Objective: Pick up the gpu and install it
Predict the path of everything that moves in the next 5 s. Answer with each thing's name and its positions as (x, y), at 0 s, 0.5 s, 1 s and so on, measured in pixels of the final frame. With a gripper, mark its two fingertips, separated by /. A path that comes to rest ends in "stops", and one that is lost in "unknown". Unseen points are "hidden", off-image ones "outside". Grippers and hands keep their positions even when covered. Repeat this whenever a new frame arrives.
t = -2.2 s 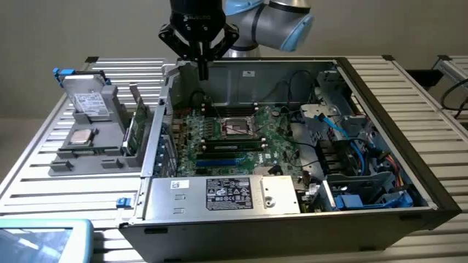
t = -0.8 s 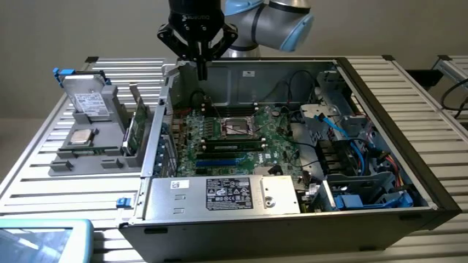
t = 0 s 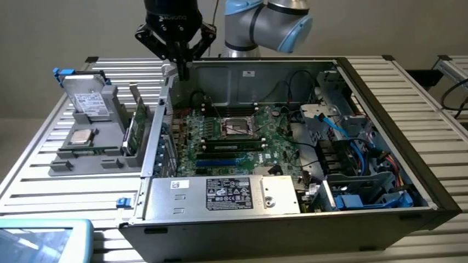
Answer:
gripper: (185, 76)/(184, 76) (173, 77)/(172, 77) (160, 77)/(159, 77) (148, 79)/(147, 79) (137, 81)/(136, 81) (126, 82)/(125, 82) stops

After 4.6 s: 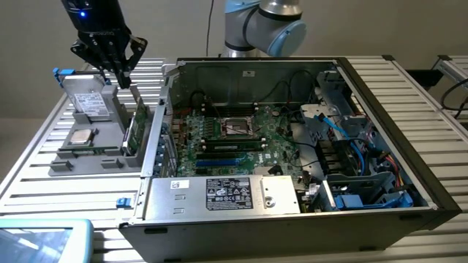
gripper: (126, 84)/(125, 84) (126, 84)/(125, 84) (130, 84)/(121, 84) (132, 85)/(115, 85) (125, 87)/(108, 87) (125, 89)/(109, 89) (126, 91)/(109, 91) (127, 95)/(110, 95) (125, 98)/(109, 98) (125, 103)/(109, 103) (127, 106)/(111, 106)

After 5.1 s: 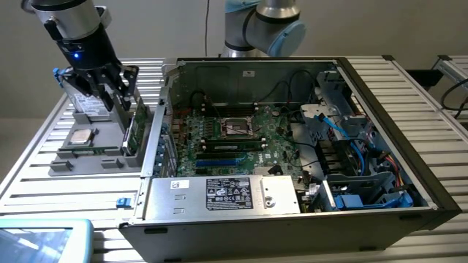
gripper: (127, 106)/(111, 106) (128, 109)/(113, 109) (130, 112)/(114, 112) (131, 114)/(116, 114) (132, 118)/(117, 118) (133, 121)/(118, 121) (136, 123)/(121, 124) (137, 126)/(122, 126) stops

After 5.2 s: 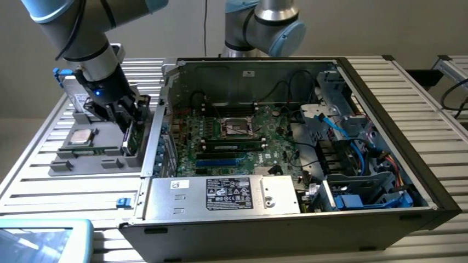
green graphics card: (135, 126) (135, 126) (135, 126) (135, 126) (135, 126) (135, 126) (134, 126) (133, 125) (131, 119) (129, 114) (126, 107)
gripper: (140, 128)/(125, 128) (140, 128)/(126, 129) (140, 128)/(126, 129) (140, 129)/(126, 129) (141, 129)/(126, 130) (139, 129)/(129, 130) (138, 129)/(130, 130) (137, 126)/(129, 127) (135, 120)/(127, 121) (132, 113)/(124, 113) (129, 105)/(121, 106)

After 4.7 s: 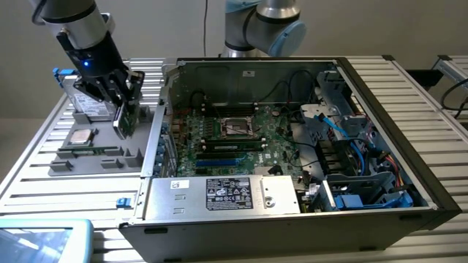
green graphics card: (128, 112) (125, 104) (123, 96) (120, 88) (124, 82) (128, 76) (132, 69) (137, 63) (142, 61) (147, 61) (152, 61)
gripper: (131, 110)/(123, 110) (128, 102)/(119, 102) (125, 93)/(117, 94) (124, 84)/(115, 85) (125, 75)/(116, 75) (130, 64)/(121, 65) (136, 58)/(126, 59) (141, 56)/(131, 57) (145, 55)/(136, 56) (152, 56)/(142, 56) (156, 56)/(146, 56)

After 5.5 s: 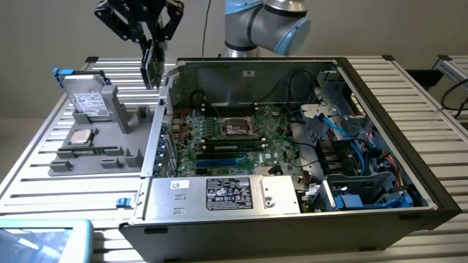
green graphics card: (154, 61) (161, 63) (167, 63) (175, 64) (186, 69) (197, 73) (208, 78) (220, 81) (233, 84) (245, 86) (255, 88)
gripper: (159, 56)/(149, 56) (165, 57)/(155, 57) (171, 57)/(161, 57) (180, 58)/(170, 57) (192, 59)/(182, 59) (201, 64)/(191, 64) (211, 71)/(201, 70) (224, 75)/(214, 75) (236, 79)/(226, 78) (248, 81)/(238, 80) (259, 83)/(250, 83)

